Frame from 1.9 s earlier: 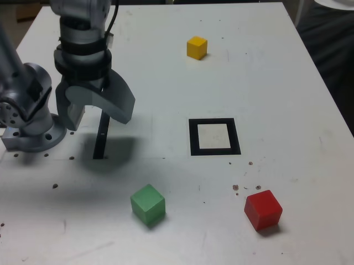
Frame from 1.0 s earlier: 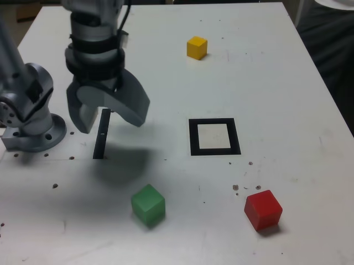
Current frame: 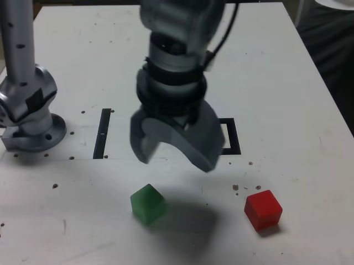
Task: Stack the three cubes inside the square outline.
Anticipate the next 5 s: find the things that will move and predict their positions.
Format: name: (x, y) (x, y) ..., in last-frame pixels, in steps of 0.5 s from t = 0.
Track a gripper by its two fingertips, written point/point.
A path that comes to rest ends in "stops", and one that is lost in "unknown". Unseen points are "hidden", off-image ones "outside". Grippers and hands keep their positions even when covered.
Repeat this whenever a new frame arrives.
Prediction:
red cube: (263, 210) (263, 210) (263, 210) (263, 210) (262, 210) (261, 210) (253, 203) (237, 165) (224, 147) (212, 129) (211, 127)
gripper: (208, 177)/(152, 153) (251, 195)/(197, 161) (268, 213)/(225, 167) (276, 232)/(238, 182) (269, 237)/(243, 201) (258, 218)/(244, 199) (256, 219)/(241, 200) (245, 178)/(227, 164) (224, 135)/(205, 127) (219, 135)/(200, 130) (227, 137)/(199, 132)

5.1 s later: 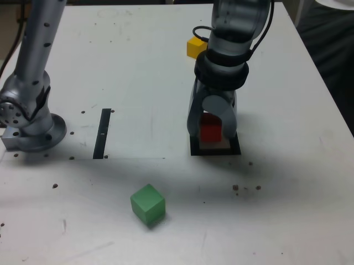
gripper: (238, 139)/(198, 131) (240, 137)/(194, 129) (224, 91)/(179, 84) (216, 54)/(175, 48) (222, 40)/(185, 33) (217, 39)/(184, 25) (212, 45)/(181, 28) (210, 59)/(182, 42) (199, 59)/(181, 47) (193, 55)/(184, 49) (194, 54)/(185, 48)

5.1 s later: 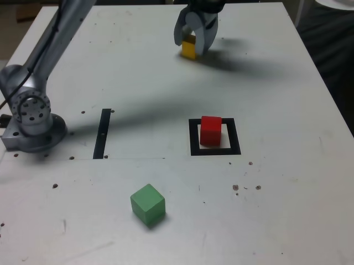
yellow cube: (191, 47) (197, 38) (207, 53) (208, 76) (209, 99) (210, 111) (212, 115) stops
gripper: (195, 53)/(186, 47) (202, 46)/(192, 40) (213, 62)/(200, 57) (213, 91)/(200, 87) (210, 111)/(196, 107) (220, 121)/(198, 114) (237, 128)/(192, 111) (229, 105)/(180, 89) (199, 143)/(148, 121) (182, 185)/(129, 158) (178, 210)/(136, 170)

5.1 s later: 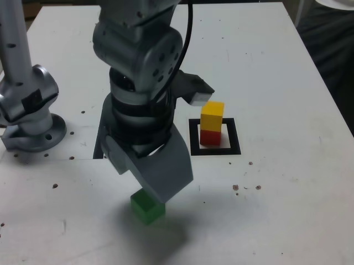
green cube: (148, 204) (148, 204) (148, 204) (148, 204) (144, 199) (140, 194) (139, 193) (139, 193) (139, 193) (139, 193) (136, 191)
gripper: (172, 209)/(132, 168) (167, 213)/(130, 171) (164, 234)/(133, 195) (146, 213)/(135, 200) (145, 208)/(134, 195) (148, 183)/(128, 161) (170, 214)/(129, 172) (163, 220)/(123, 179) (156, 219)/(122, 185) (137, 203)/(126, 191) (136, 201)/(126, 191)

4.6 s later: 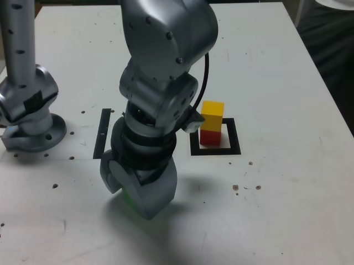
green cube: (139, 193) (136, 191) (136, 169) (145, 139) (168, 103) (188, 98) (205, 95) (210, 98) (215, 100) stops
gripper: (138, 203)/(126, 192) (136, 201)/(126, 191) (128, 184)/(119, 174) (149, 150)/(137, 141) (169, 115)/(156, 108) (197, 99)/(184, 95) (206, 105)/(192, 101) (220, 110)/(199, 103) (247, 116)/(197, 100) (240, 107)/(189, 93) (186, 91)/(134, 78)

